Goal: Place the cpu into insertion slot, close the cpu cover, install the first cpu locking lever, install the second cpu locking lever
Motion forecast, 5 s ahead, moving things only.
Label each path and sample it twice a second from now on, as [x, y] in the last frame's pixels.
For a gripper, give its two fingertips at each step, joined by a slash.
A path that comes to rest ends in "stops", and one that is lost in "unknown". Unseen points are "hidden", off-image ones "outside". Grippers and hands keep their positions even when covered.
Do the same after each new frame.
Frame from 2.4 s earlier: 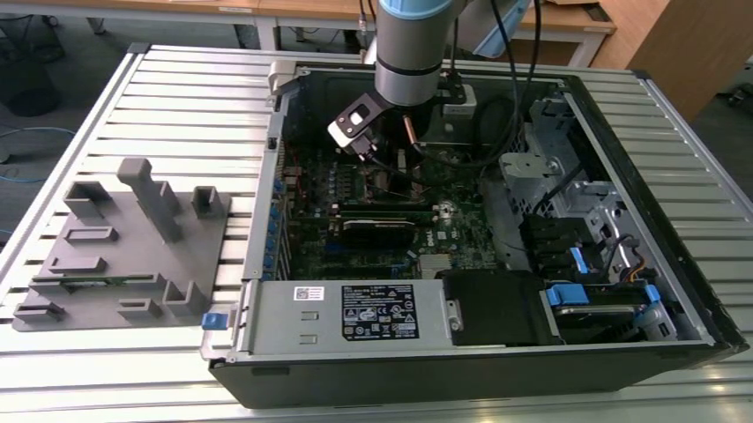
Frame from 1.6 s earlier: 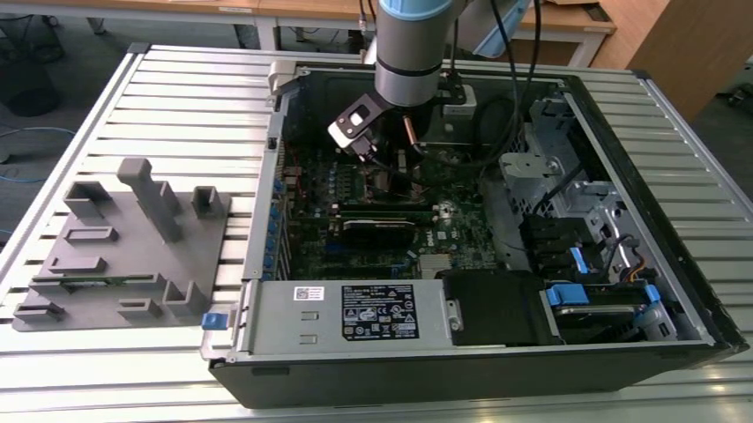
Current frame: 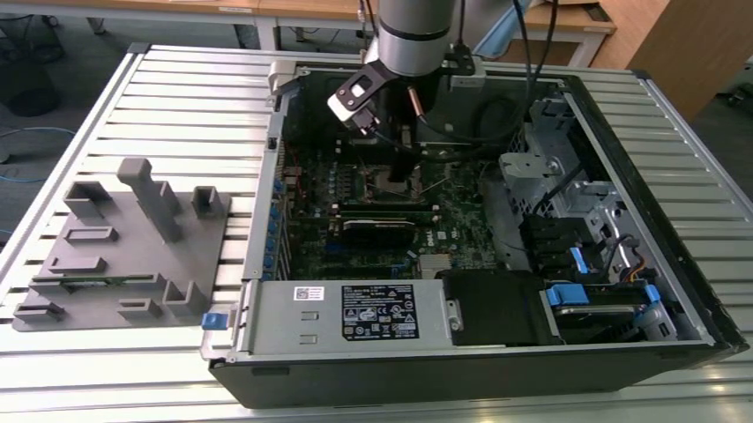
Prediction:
gripper: [398, 192]/[396, 164] [399, 189]/[396, 161] [399, 189]/[396, 161] [398, 187]/[396, 165] [398, 183]/[397, 170] stops

